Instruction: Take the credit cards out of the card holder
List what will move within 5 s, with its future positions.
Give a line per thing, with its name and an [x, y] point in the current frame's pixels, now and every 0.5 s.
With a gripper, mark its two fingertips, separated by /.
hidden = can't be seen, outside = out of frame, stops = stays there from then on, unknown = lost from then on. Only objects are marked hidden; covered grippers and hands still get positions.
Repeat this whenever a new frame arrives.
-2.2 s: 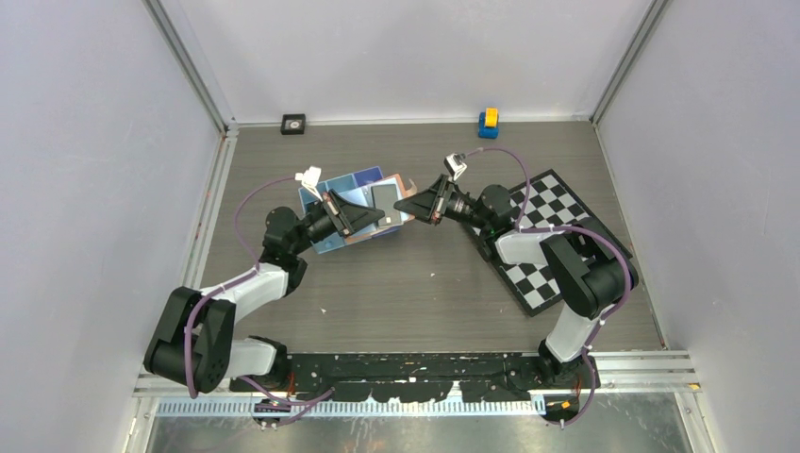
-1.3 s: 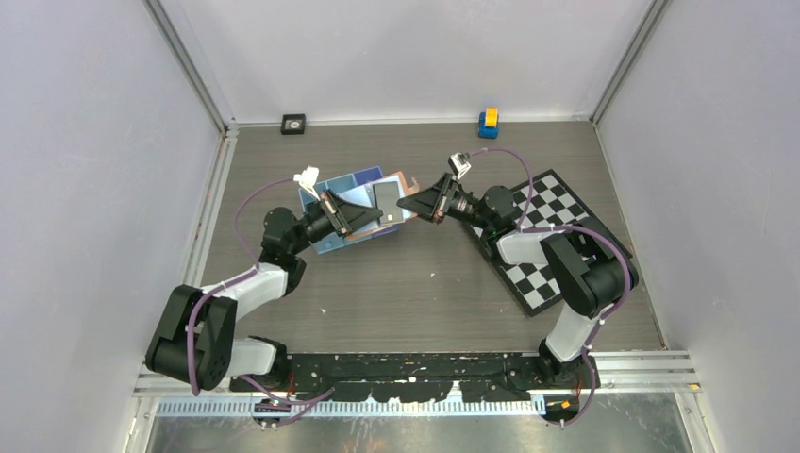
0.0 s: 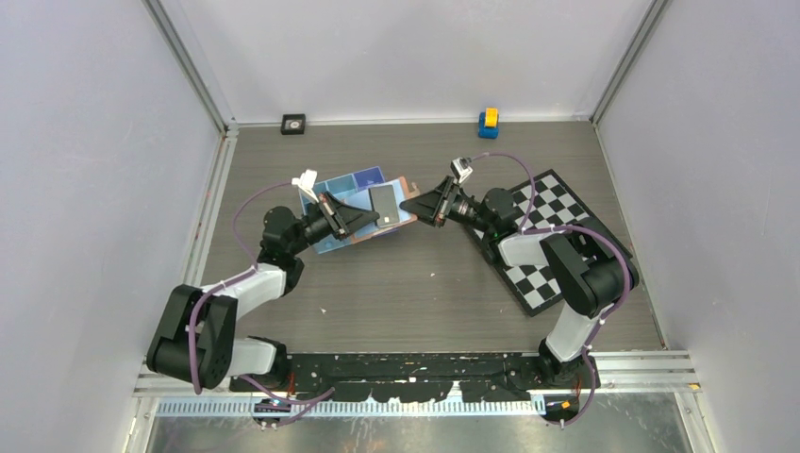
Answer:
brown card holder with blue sleeves: [378, 209] [375, 211] [376, 208] [380, 205] [393, 200] [415, 192] [421, 190] [419, 190] [412, 192] [398, 197] [385, 206]
dark credit card: [385, 205] [384, 206] [384, 203] [380, 201] [363, 202] [327, 212] [322, 215] stops
robot's left gripper: [377, 213]/[377, 213] [378, 214]/[378, 214] [377, 211]/[377, 211] [373, 209]/[374, 208] [361, 210]/[361, 210] [324, 219]/[325, 218] [317, 222]/[317, 222] [315, 225]/[327, 218] [336, 220]/[353, 211] [369, 223]/[378, 217] [375, 218]/[379, 215]
robot's right gripper: [400, 205]/[400, 207] [395, 212]/[395, 212] [396, 207]/[396, 208] [400, 203]/[400, 203] [414, 199]/[414, 200] [434, 195]/[434, 195] [442, 193]/[442, 193] [442, 194]/[442, 194] [433, 196]/[433, 197] [417, 198]/[417, 198] [399, 213]/[399, 213]

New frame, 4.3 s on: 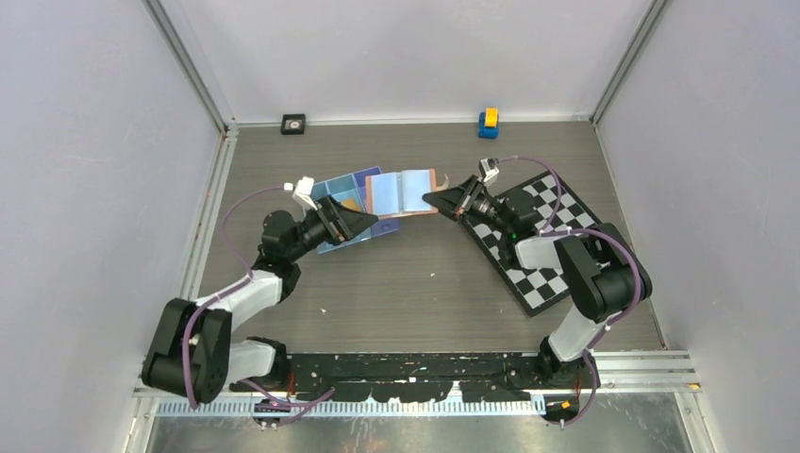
brown card holder with blue sleeves: [401, 194] [389, 203] [377, 213] [369, 221] [366, 224] [366, 222] [365, 223] [362, 228] [362, 229] stops
robot's right gripper: [423, 197]/[423, 197] [403, 207]/[403, 208] [396, 216]/[396, 216] [386, 227]/[386, 227] [380, 230]/[386, 229] [392, 224]/[396, 224] [393, 225]/[393, 225] [385, 229]/[385, 229] stops

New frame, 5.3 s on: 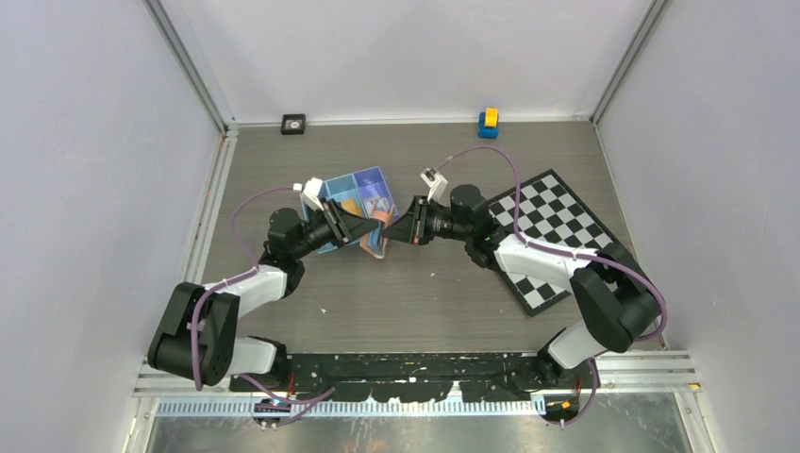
brown card holder with blue sleeves: [375, 234] [388, 259] [391, 262] [390, 264] [383, 261] [382, 258] [383, 255] [387, 250] [392, 242] [397, 233] [402, 232]
robot's left gripper: [374, 224]/[377, 222] [375, 223]/[376, 222] [370, 235]/[395, 240] [367, 256]/[395, 264] [365, 261]/[395, 270] [364, 263]/[394, 272] [368, 266]/[388, 270] [370, 266]/[388, 267] [380, 257]/[393, 253] [397, 245]/[403, 241] [403, 244]/[407, 239]
robot's right gripper: [383, 233]/[386, 233] [386, 231]/[390, 231] [397, 240]/[419, 241] [403, 260]/[417, 261] [410, 261]/[410, 261] [408, 258]/[408, 258] [407, 256]/[408, 256] [409, 254]/[410, 254] [402, 249]/[425, 248] [410, 233]/[427, 241] [405, 223]/[418, 231]

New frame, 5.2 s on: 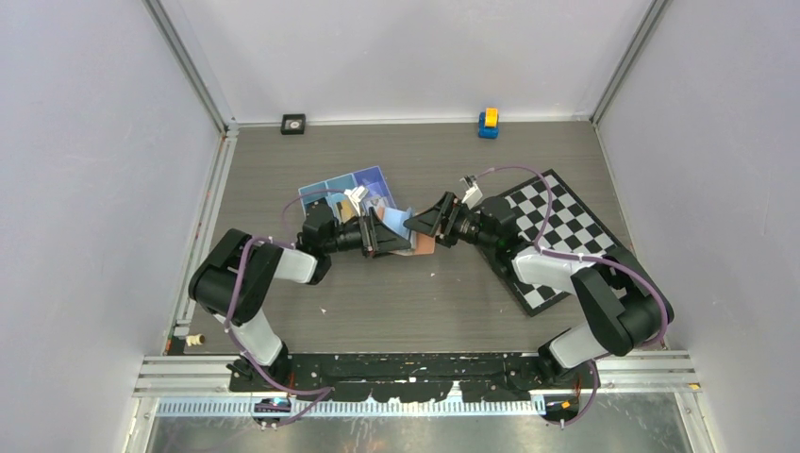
brown card holder with blue sleeves: [404, 231] [401, 231] [399, 230] [399, 230] [398, 230] [397, 229] [395, 228] [392, 225] stops
robot's left gripper: [406, 248]/[410, 243] [406, 248]/[410, 244] [405, 248]/[410, 243] [404, 249]/[409, 245] [403, 248]/[408, 244] [401, 248]/[407, 244] [398, 247]/[400, 246] [390, 241]/[390, 241] stops

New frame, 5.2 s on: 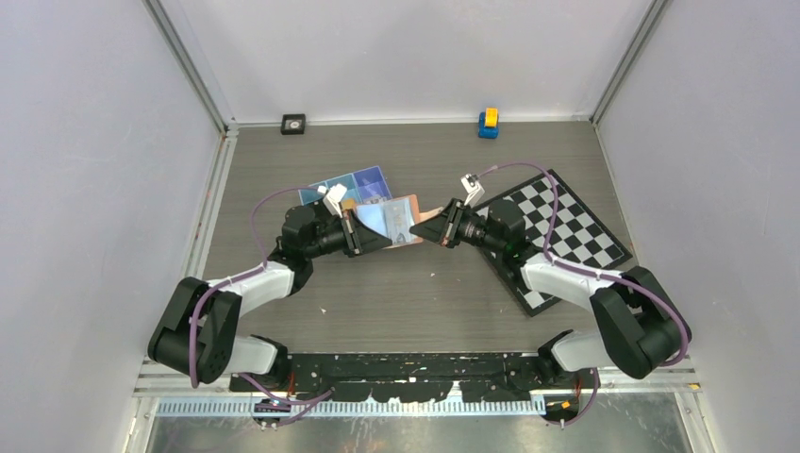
robot's right gripper: [411, 229]/[411, 229] [407, 230]/[407, 230] [400, 233]/[401, 233] [396, 235]/[397, 235] [388, 238]/[389, 238] [388, 244]/[395, 242] [386, 246]/[397, 243] [387, 251]/[400, 248] [389, 250]/[398, 248] [391, 248]/[396, 246] [401, 243]/[404, 243]

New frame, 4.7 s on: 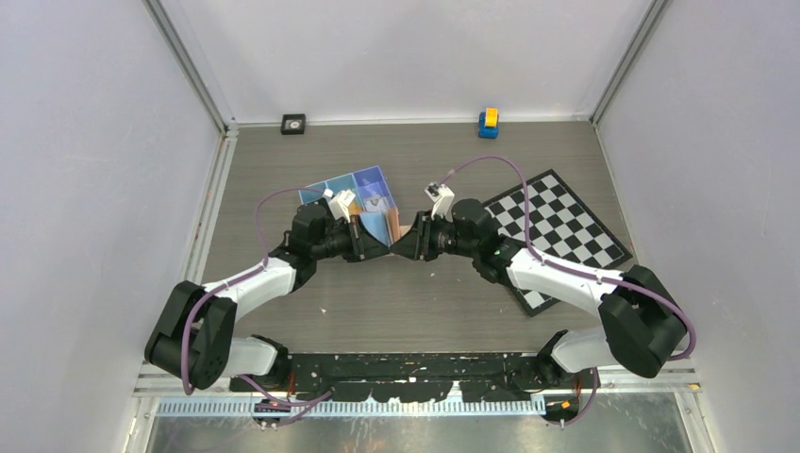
brown card holder with blue sleeves: [379, 229] [385, 230] [386, 233] [388, 237] [388, 240] [390, 235] [395, 228] [397, 230] [401, 233] [408, 234] [413, 231]
robot's left gripper: [389, 250]/[390, 250] [387, 249]/[388, 249] [392, 250]/[393, 250] [392, 248]/[405, 249] [390, 248]/[404, 248] [383, 241]/[387, 240] [381, 234]/[382, 234] [378, 235]/[379, 235] [381, 239]/[382, 239] [394, 239]/[395, 239] [397, 237]/[398, 236]
robot's right gripper: [392, 247]/[397, 246] [403, 242]/[409, 241] [401, 247]/[416, 244] [411, 245]/[412, 245] [405, 255]/[406, 254] [408, 244]/[409, 244] [408, 240]/[408, 239] [428, 222]/[444, 223] [413, 233]/[418, 232] [410, 230]/[416, 231] [409, 226]/[410, 226]

